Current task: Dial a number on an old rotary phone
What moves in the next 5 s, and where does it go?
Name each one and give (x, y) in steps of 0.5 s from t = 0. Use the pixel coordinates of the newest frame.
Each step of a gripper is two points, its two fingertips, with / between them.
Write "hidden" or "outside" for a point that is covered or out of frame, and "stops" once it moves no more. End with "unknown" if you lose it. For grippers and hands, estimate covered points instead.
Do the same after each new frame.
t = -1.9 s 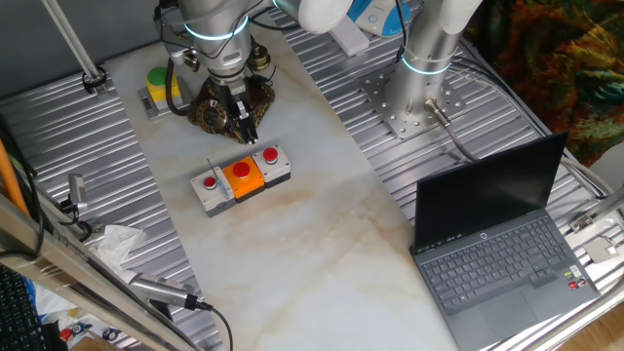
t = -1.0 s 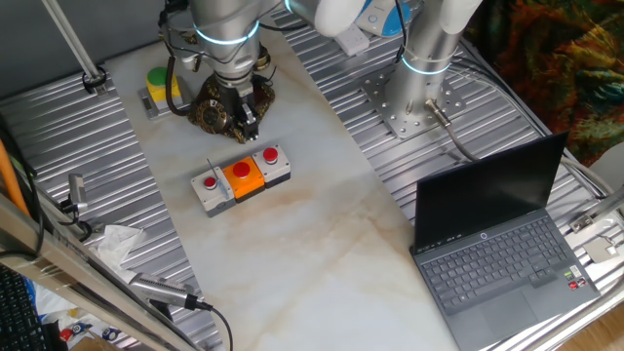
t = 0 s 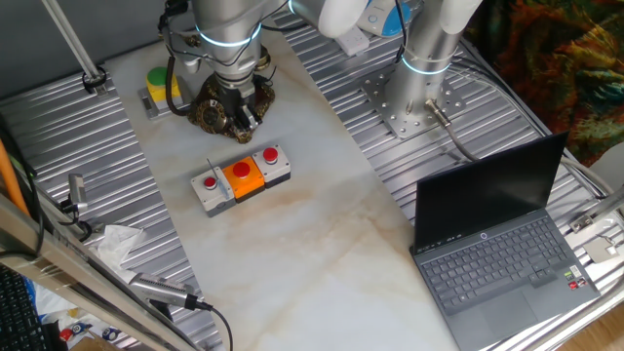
gripper: (241, 131)/(241, 131) (240, 133)/(240, 133) (235, 136)/(235, 136) (230, 148)/(230, 148) (226, 163)/(226, 163) (220, 174)/(220, 174) (221, 184)/(221, 184) (223, 188)/(223, 188) (227, 190)/(219, 188) stops

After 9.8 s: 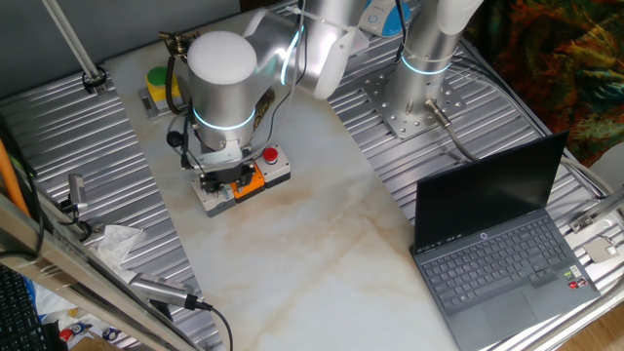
thin metal dialing rod with gray handle: (221, 180) (226, 180) (230, 179) (229, 178) (229, 176) (228, 173) (226, 166) (221, 155) (214, 141) (208, 133) (203, 129)
gripper: (237, 190)/(220, 193) (238, 192)/(224, 194) (234, 193)/(231, 193) (233, 192)/(230, 193) (233, 191)/(229, 191) (231, 186)/(228, 186) (229, 176)/(225, 176) (221, 163)/(217, 163) (213, 150)/(209, 150) (210, 145)/(207, 145) (203, 141)/(199, 141)

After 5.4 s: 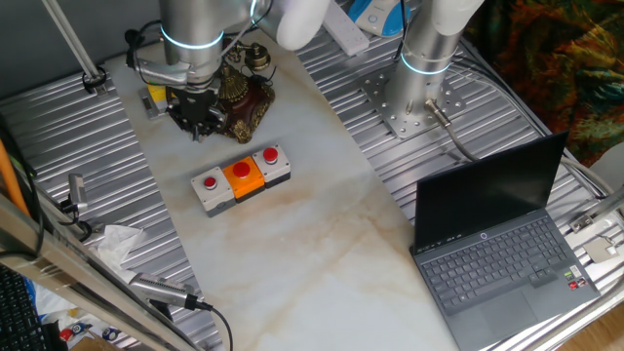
gripper: (199, 139)/(195, 139) (193, 141)/(190, 140) (192, 140)/(189, 138) (191, 136)/(188, 135) (191, 137)/(187, 136) (189, 138)/(186, 137) (190, 137)/(186, 136) (189, 135)/(186, 134) stops

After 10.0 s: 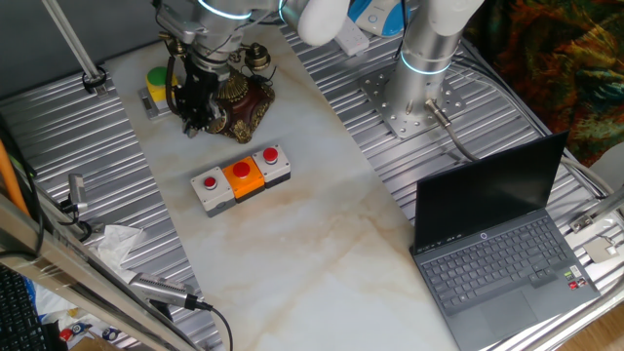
thin metal dialing rod with gray handle: (198, 123) (198, 123) (199, 124) (199, 124) (200, 126) (200, 128) (201, 130) (204, 132) (207, 133) stops

